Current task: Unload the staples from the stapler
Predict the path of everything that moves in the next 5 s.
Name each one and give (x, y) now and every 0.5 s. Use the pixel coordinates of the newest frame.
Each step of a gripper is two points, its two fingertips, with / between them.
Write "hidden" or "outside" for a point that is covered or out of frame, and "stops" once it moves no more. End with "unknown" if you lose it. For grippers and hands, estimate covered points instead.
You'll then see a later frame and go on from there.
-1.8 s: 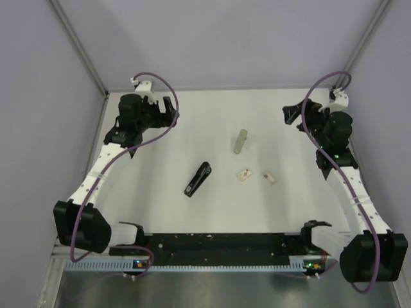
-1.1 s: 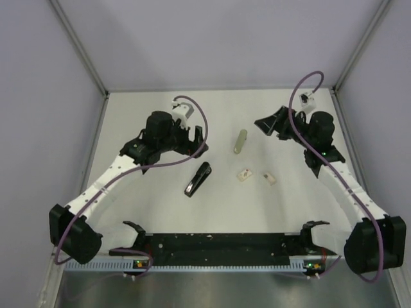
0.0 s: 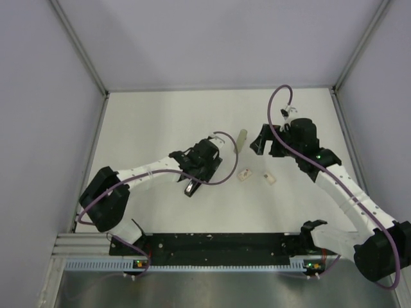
black stapler: (198, 179) (199, 179) (204, 179) (210, 182) (213, 183) (214, 181) (212, 181) (210, 180) (206, 176) (202, 169) (193, 164)
left gripper: (208, 179)/(195, 173) (206, 178)/(197, 173) (210, 176)/(203, 171) (216, 177)/(209, 172) (219, 178)/(212, 173) (220, 176)/(214, 171) (216, 175)/(211, 169) (213, 172)/(208, 166) (215, 166)/(211, 159) (217, 157)/(211, 151) (204, 145)/(197, 140)
right gripper: (250, 147)/(270, 154) (250, 148)/(270, 155) (246, 155)/(267, 161) (237, 168)/(258, 170) (229, 171)/(246, 169) (227, 170)/(244, 169) (226, 171)/(244, 171) (225, 173)/(243, 171) (223, 177)/(241, 176) (218, 180)/(236, 179) (212, 184)/(230, 183)

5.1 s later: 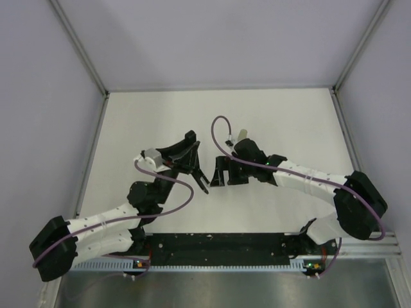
black stapler: (191, 162) (191, 162) (188, 163) (191, 160) (191, 159) (194, 157) (199, 147) (201, 143) (203, 135) (208, 123) (201, 123)
left gripper: (200, 142)/(193, 137) (198, 144)/(190, 140) (192, 146)/(184, 142) (196, 141)/(188, 138) (198, 139)/(190, 136) (202, 136)/(193, 133) (209, 126)/(201, 124) (210, 124)/(202, 121) (210, 121)/(202, 117) (215, 108)/(206, 105) (207, 113)/(198, 111)
right gripper: (211, 185)/(229, 184) (207, 185)/(225, 184) (207, 170)/(223, 170) (202, 164)/(215, 164) (202, 164)/(208, 165) (200, 163)/(205, 165) (195, 169)/(199, 170) (206, 159)/(210, 161) (226, 145)/(230, 147) (235, 155)/(238, 156) (237, 158)/(239, 160)

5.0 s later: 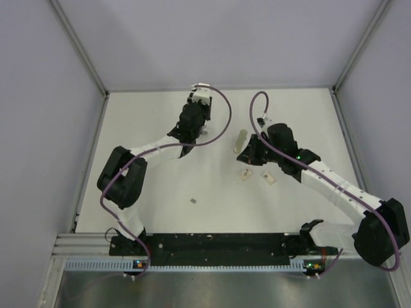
black stapler: (201, 123) (203, 151) (202, 168) stops
pale grey-green stapler: (240, 141) (240, 141) (240, 141) (240, 141) (240, 141) (240, 141) (240, 141) (238, 142) (233, 145) (231, 155) (231, 152)
left gripper: (207, 113)/(198, 112) (208, 147)/(200, 145) (208, 164)/(200, 160) (213, 167)/(196, 162) (244, 153)/(227, 151) (250, 148)/(234, 143) (248, 148)/(234, 142) (242, 148)/(234, 143) (239, 143)/(231, 139) (238, 151)/(231, 147) (235, 149)/(230, 143)
right gripper: (237, 158)/(240, 160) (238, 160)/(241, 162) (238, 163)/(244, 167) (242, 143)/(255, 148) (263, 140)/(277, 148) (269, 141)/(284, 151) (267, 146)/(283, 155) (266, 149)/(281, 156) (262, 149)/(276, 156) (251, 151)/(258, 155) (247, 151)/(252, 153)

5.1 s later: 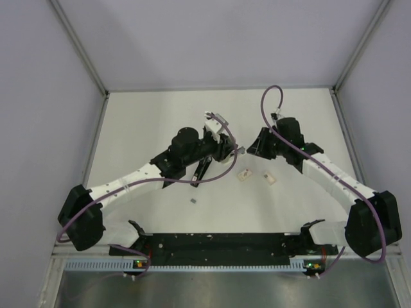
pale grey-green stapler: (231, 151) (231, 151) (232, 142) (233, 134) (232, 137) (229, 145) (229, 147) (229, 148) (228, 148) (225, 146) (222, 145)
left gripper: (235, 148)/(230, 142) (235, 148)/(230, 142) (237, 139)/(231, 132) (239, 129)/(232, 121) (238, 130)/(232, 123) (236, 138)/(230, 131) (237, 141)/(232, 133) (238, 141)/(233, 134) (239, 139)/(233, 131) (239, 134)/(232, 127) (239, 130)/(231, 124)
right gripper: (247, 151)/(251, 153) (247, 149)/(250, 151) (242, 154)/(245, 156) (238, 159)/(242, 161) (241, 157)/(244, 159) (248, 146)/(251, 148) (246, 145)/(248, 148) (243, 147)/(246, 150) (240, 152)/(243, 154) (234, 156)/(237, 159) (229, 160)/(232, 162)

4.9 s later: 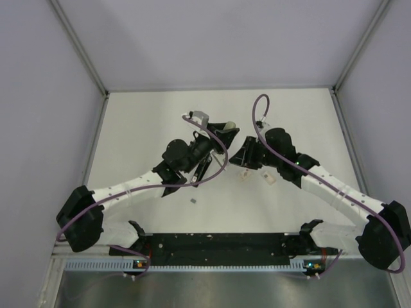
left gripper: (240, 130)/(231, 124) (238, 130)/(229, 125) (237, 131)/(228, 127) (237, 133)/(228, 129) (236, 133)/(227, 130) (234, 135)/(225, 133) (234, 137)/(225, 133) (236, 134)/(227, 130) (237, 130)/(229, 126) (234, 128)/(226, 124) (232, 133)/(224, 129)
right gripper: (229, 160)/(232, 162) (228, 158)/(231, 161) (227, 157)/(230, 160) (226, 158)/(229, 160) (224, 160)/(227, 162) (221, 162)/(224, 164) (220, 166)/(227, 169) (226, 170)/(237, 173) (232, 173)/(247, 176) (227, 178)/(246, 180) (227, 166)/(245, 172)

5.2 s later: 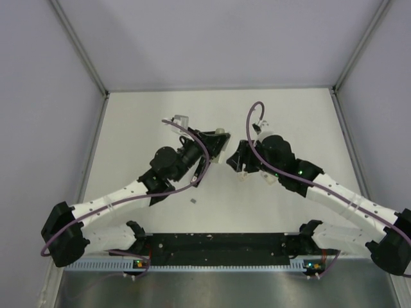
pale grey-green stapler: (220, 146) (230, 131) (223, 130) (210, 134) (204, 136) stops
left gripper: (231, 135)/(223, 131) (241, 121)/(233, 118) (234, 125)/(223, 122) (223, 134)/(207, 131) (215, 132)/(197, 130) (216, 131)/(199, 131) (218, 134)/(201, 135) stops
right gripper: (227, 162)/(244, 169) (243, 151)/(259, 159) (246, 140)/(261, 146) (246, 128)/(259, 133) (247, 112)/(258, 117) (247, 108)/(259, 115) (247, 107)/(258, 113) (253, 104)/(257, 107) (256, 101)/(260, 104) (253, 102)/(258, 106) (251, 103)/(257, 108)

